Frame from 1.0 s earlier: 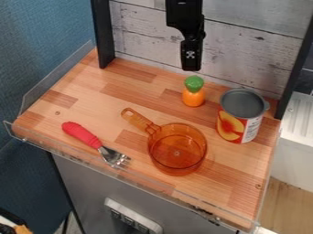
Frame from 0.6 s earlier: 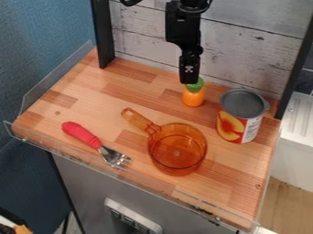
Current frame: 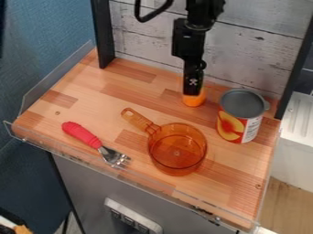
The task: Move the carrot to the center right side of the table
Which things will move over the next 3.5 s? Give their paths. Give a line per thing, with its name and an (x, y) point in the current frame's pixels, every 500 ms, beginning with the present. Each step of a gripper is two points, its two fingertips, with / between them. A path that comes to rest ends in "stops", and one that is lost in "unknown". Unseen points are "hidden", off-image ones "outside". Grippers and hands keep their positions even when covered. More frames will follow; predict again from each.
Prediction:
orange toy carrot: (194, 92) (196, 90) (193, 83) (160, 70) (128, 58) (124, 67) (121, 77) (118, 87)
black robot gripper: (192, 94)/(197, 82) (196, 96)/(198, 89) (192, 87)/(194, 81) (159, 75)/(162, 68) (127, 62)/(131, 56) (122, 73)/(126, 65) (118, 84)/(122, 74) (113, 95)/(118, 83)

